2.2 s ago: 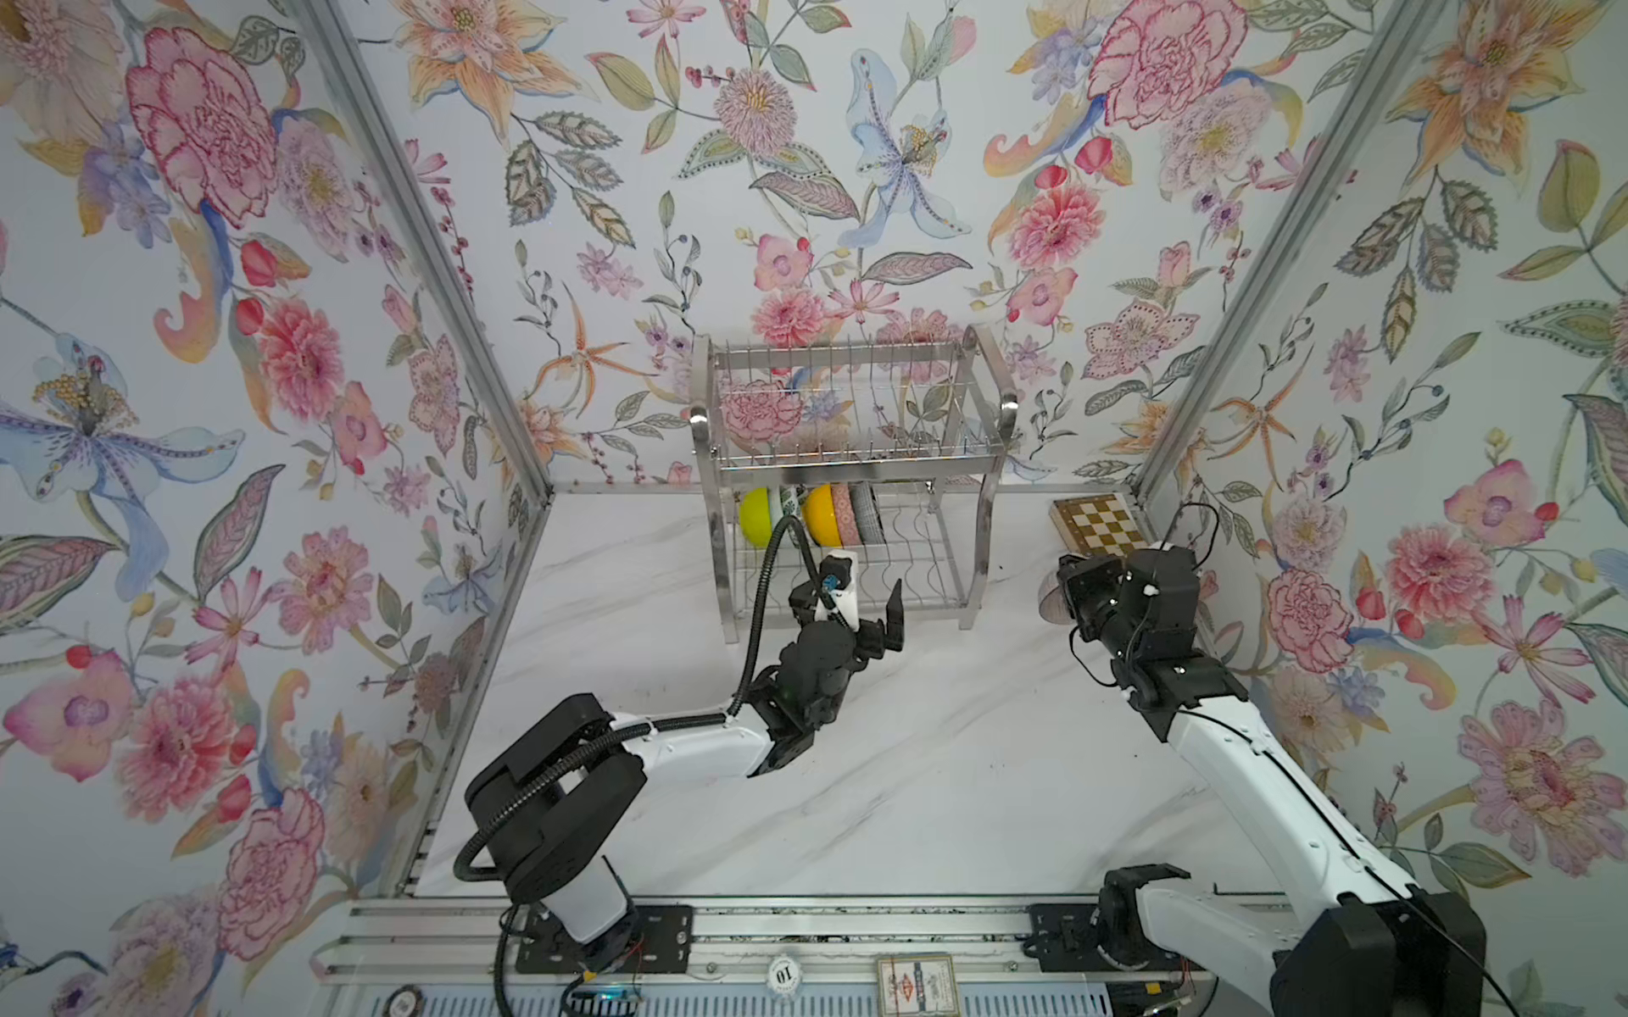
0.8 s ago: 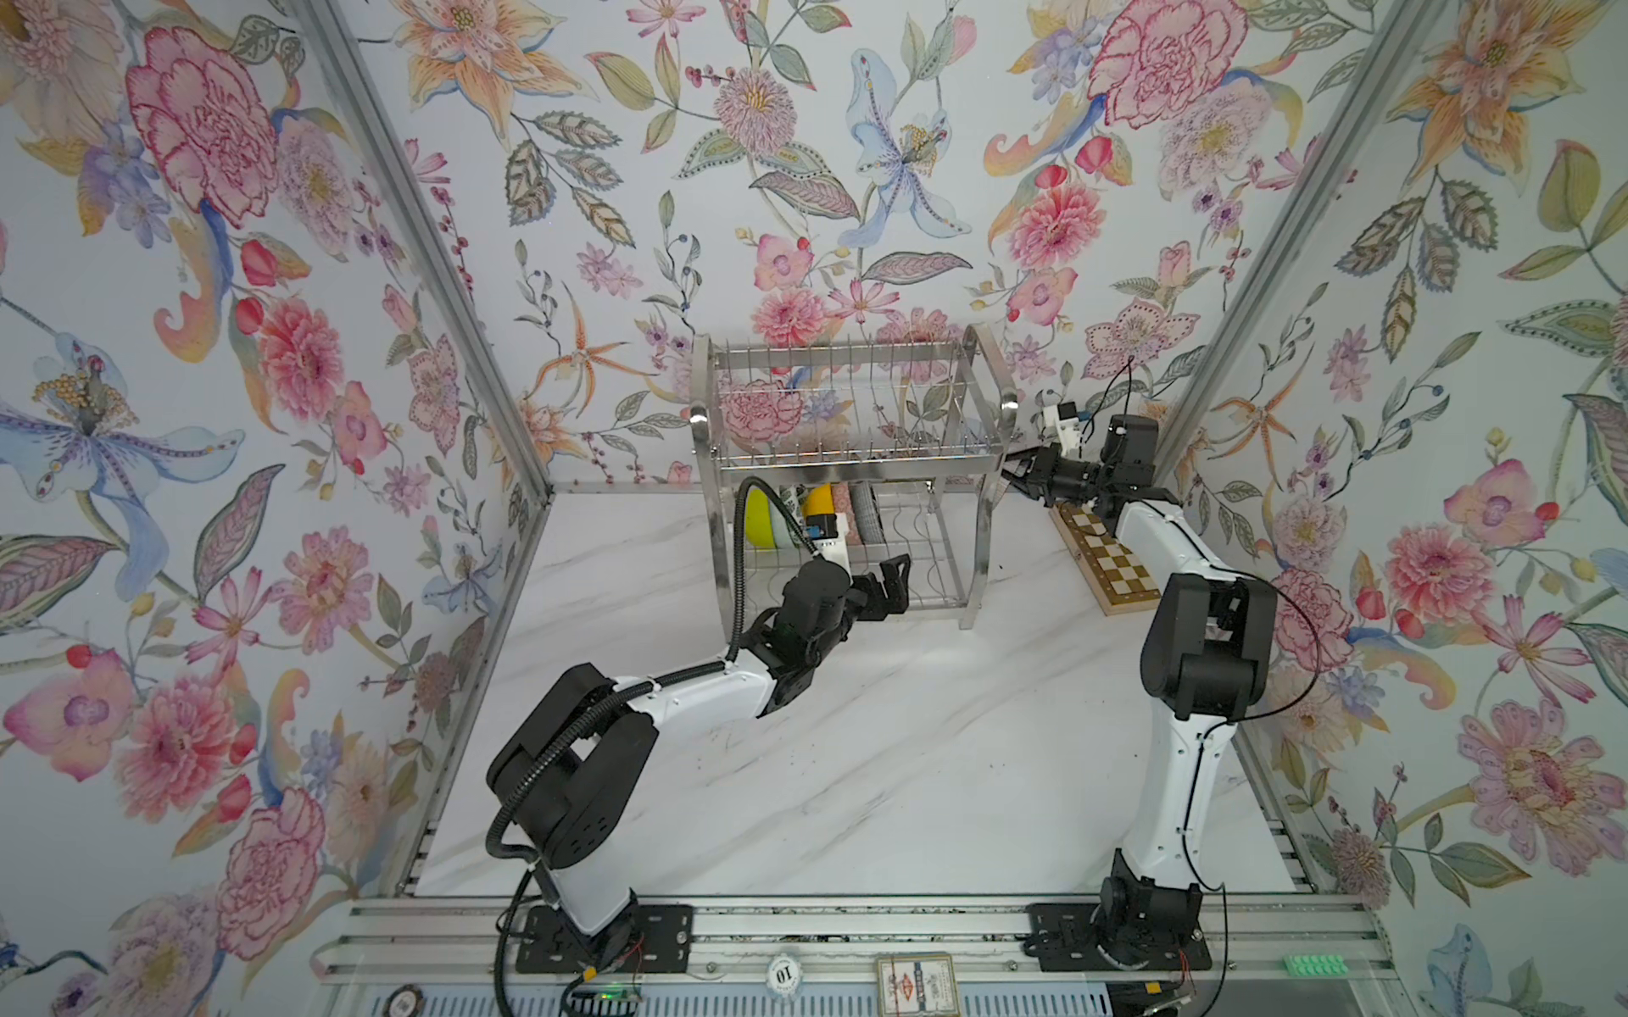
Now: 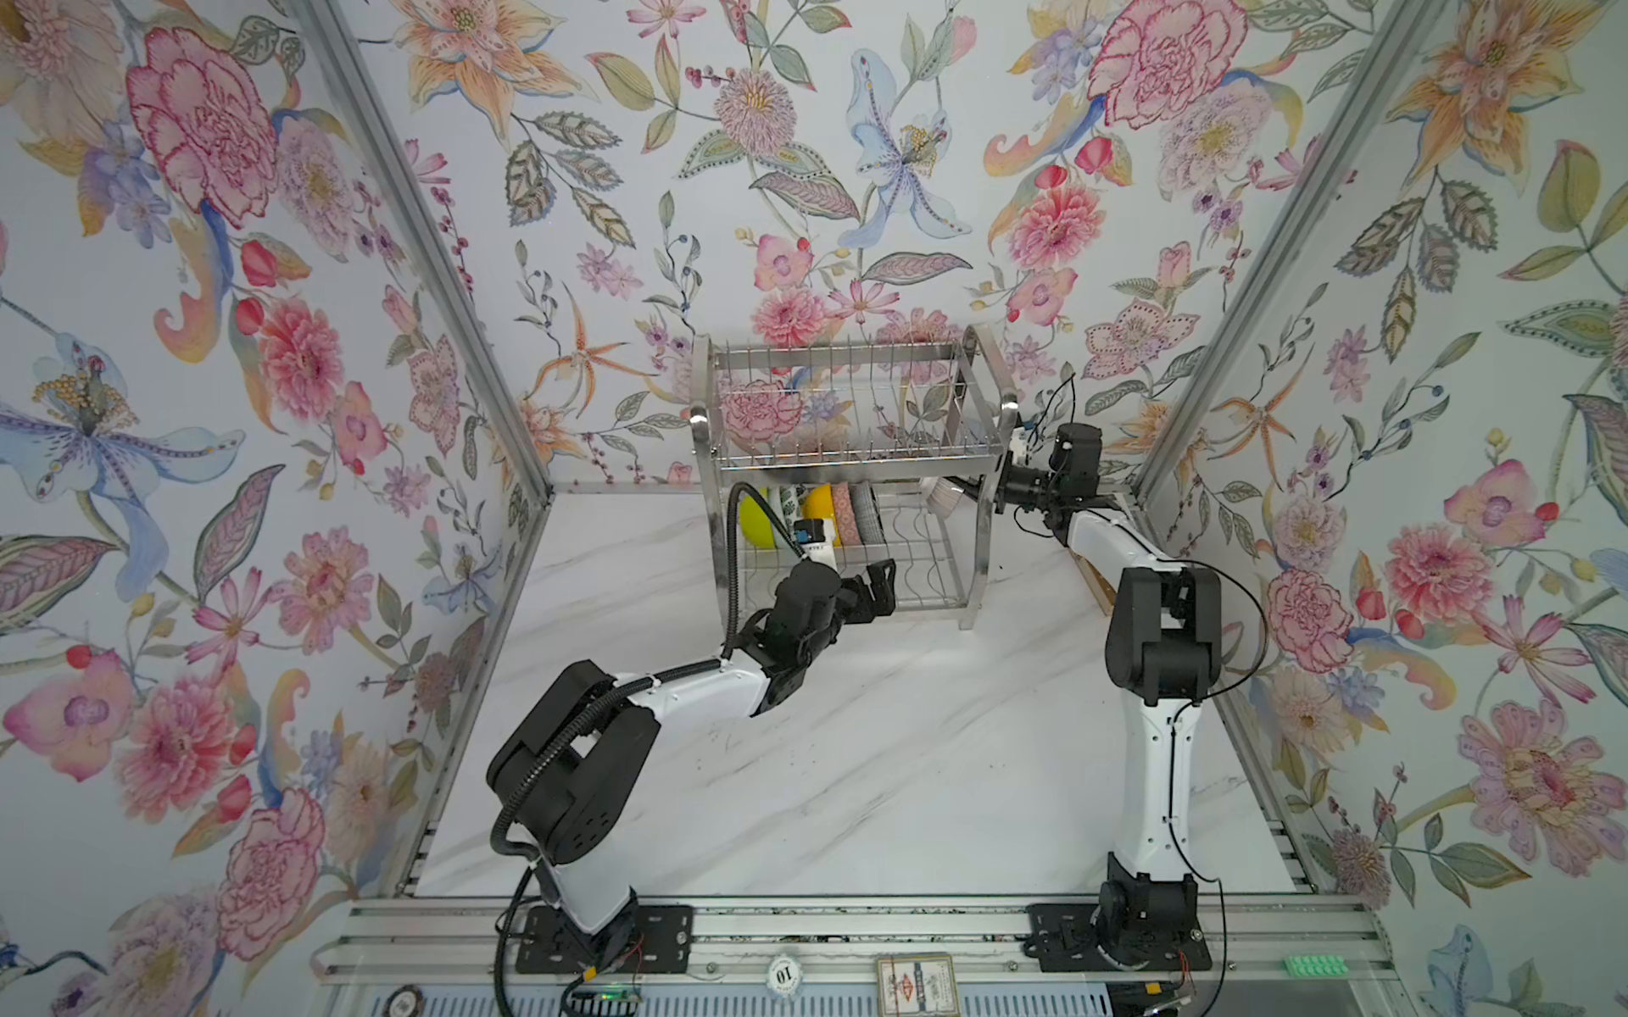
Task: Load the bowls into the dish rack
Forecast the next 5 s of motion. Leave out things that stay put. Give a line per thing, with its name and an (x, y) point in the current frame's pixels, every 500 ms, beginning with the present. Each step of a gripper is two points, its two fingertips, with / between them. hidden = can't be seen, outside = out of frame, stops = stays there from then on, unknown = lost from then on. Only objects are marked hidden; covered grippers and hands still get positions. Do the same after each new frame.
pale pinkish-white bowl: (944, 493) (921, 501) (895, 508) (888, 511) (883, 510) (880, 508) stops
robot's right gripper: (940, 471)/(940, 473) (920, 487)/(920, 489) (895, 496)/(896, 497) (884, 504)/(886, 505) (884, 493)/(885, 494) (883, 492)/(884, 493) (885, 498)/(885, 500) stops

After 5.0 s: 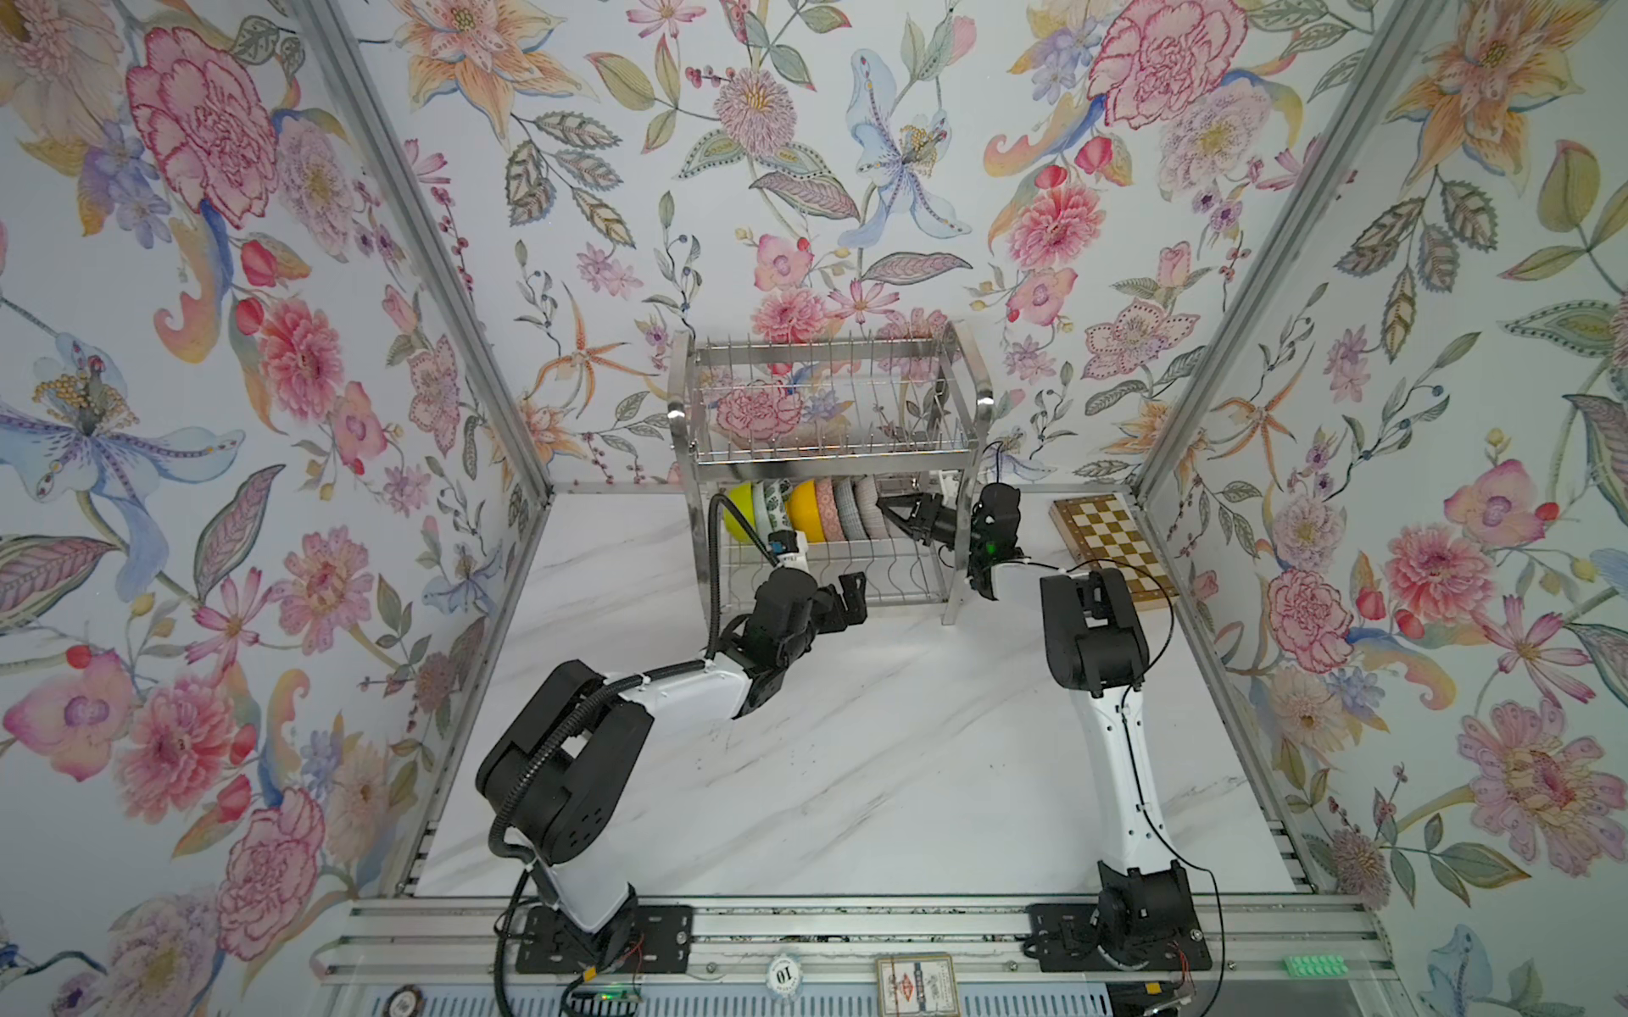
robot's left gripper: (807, 585)/(862, 576) (806, 586)/(861, 577) (800, 583)/(857, 574) (787, 585)/(845, 577) (753, 591)/(815, 586) (631, 596)/(699, 579) (497, 636)/(561, 597) (512, 661)/(571, 624) (568, 627)/(633, 610) stops
robot's right gripper: (876, 503)/(877, 506) (882, 502)/(883, 508) (911, 501)/(913, 512) (947, 480)/(951, 495) (1003, 481)/(1018, 511) (1032, 507)/(1065, 540) (1044, 587)/(1106, 604) (1057, 629)/(1124, 640) (1043, 616)/(1111, 621) (1090, 632)/(1159, 653) (1089, 614)/(1154, 635)

